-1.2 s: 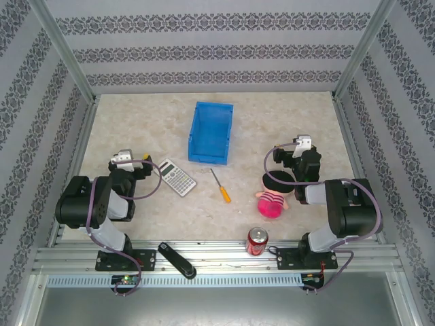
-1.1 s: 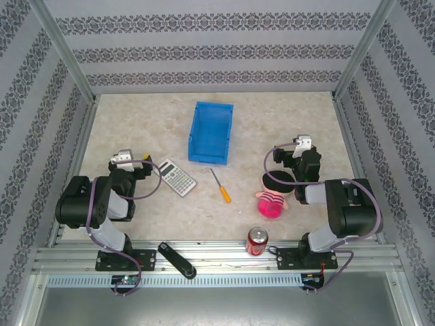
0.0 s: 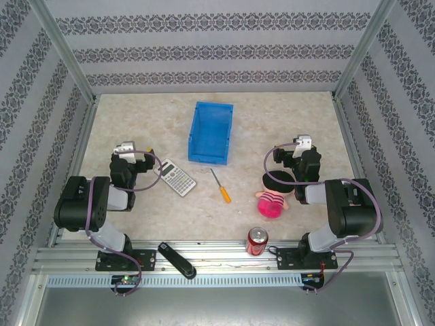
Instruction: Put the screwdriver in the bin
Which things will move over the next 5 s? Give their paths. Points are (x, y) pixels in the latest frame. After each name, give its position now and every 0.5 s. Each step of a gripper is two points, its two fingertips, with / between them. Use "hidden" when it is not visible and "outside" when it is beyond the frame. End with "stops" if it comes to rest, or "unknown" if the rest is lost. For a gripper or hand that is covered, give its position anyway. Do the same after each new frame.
orange-handled screwdriver: (221, 187) (221, 187) (221, 187) (221, 187) (221, 187) (221, 187) (221, 187) (221, 187) (224, 189) (228, 192) (230, 194)
left gripper: (150, 151)/(150, 166) (148, 144)/(146, 160) (146, 141)/(144, 157) (147, 148)/(145, 164) stops
right gripper: (276, 161)/(276, 148) (269, 159)/(269, 144) (258, 162)/(257, 146) (227, 187)/(224, 171) (217, 196)/(213, 181) (216, 199)/(213, 184) (219, 200)/(215, 186) (221, 201)/(217, 189) (224, 203)/(220, 194) (228, 207)/(223, 198) (230, 208)/(225, 200)

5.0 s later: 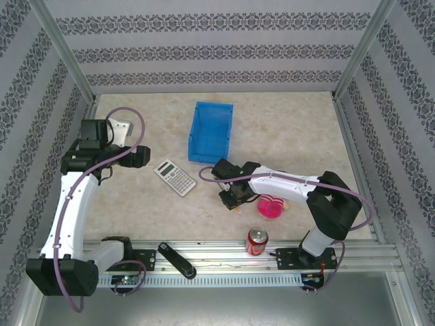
orange-handled screwdriver: (230, 194) hidden hidden hidden (212, 141) (208, 137) (206, 136) (205, 138) stops
left gripper: (148, 148)/(145, 166) (146, 147)/(144, 164) (146, 143)/(143, 161) (148, 141)/(144, 159) (147, 139)/(143, 157) (146, 139)/(143, 158) (147, 141)/(143, 159) (147, 144)/(143, 162) (148, 146)/(144, 164) (146, 147)/(143, 165) (146, 153)/(146, 168)
right gripper: (230, 209)/(225, 200) (223, 198)/(219, 188) (216, 184)/(212, 174) (210, 167)/(207, 157) (209, 156)/(207, 145) (205, 149)/(202, 140) (203, 148)/(200, 139) (202, 147)/(200, 136) (200, 141)/(199, 127) (212, 126)/(211, 109) (259, 144)/(259, 129)

